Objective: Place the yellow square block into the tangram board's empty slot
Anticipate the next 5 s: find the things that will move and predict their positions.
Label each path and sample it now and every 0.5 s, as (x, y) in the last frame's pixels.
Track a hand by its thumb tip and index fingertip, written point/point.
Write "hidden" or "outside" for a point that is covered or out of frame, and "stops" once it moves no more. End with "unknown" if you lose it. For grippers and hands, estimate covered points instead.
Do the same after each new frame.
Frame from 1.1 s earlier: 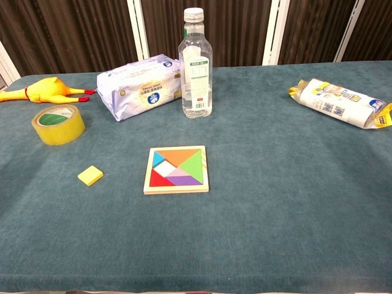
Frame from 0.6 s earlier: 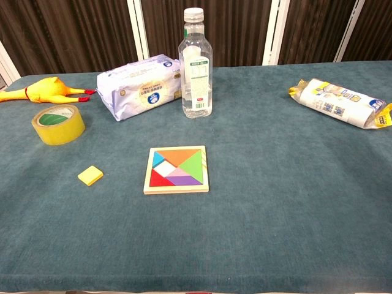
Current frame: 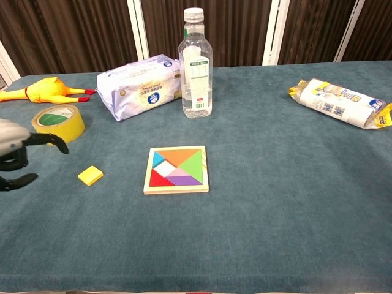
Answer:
yellow square block: (91, 176) (91, 176) (91, 176) (91, 176) (89, 176) (92, 175) (97, 172) (133, 161) (160, 157) (167, 158) (165, 160)
silver and black robot hand: (37, 176)/(66, 152) (61, 181)/(93, 151) (73, 189)/(101, 163) (79, 188)/(101, 169) (81, 187)/(100, 170) (85, 184)/(102, 168) (92, 180)/(107, 164) (128, 170)/(143, 155) (156, 164)/(170, 150) (162, 166)/(177, 153) (160, 168)/(174, 155)

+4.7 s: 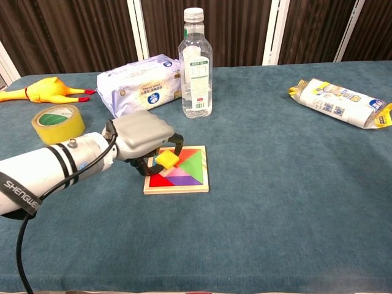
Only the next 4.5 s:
yellow square block: (167, 159) (163, 161) (160, 162) (160, 164) (162, 166) stops
silver and black robot hand: (162, 167)/(177, 154) (158, 168)/(173, 156) (155, 169)/(170, 157) (155, 171)/(170, 159) (156, 174)/(172, 161) (157, 175)/(173, 162) (156, 175)/(172, 163) (154, 175)/(175, 159) (146, 161)/(175, 135) (1, 131)/(18, 102)

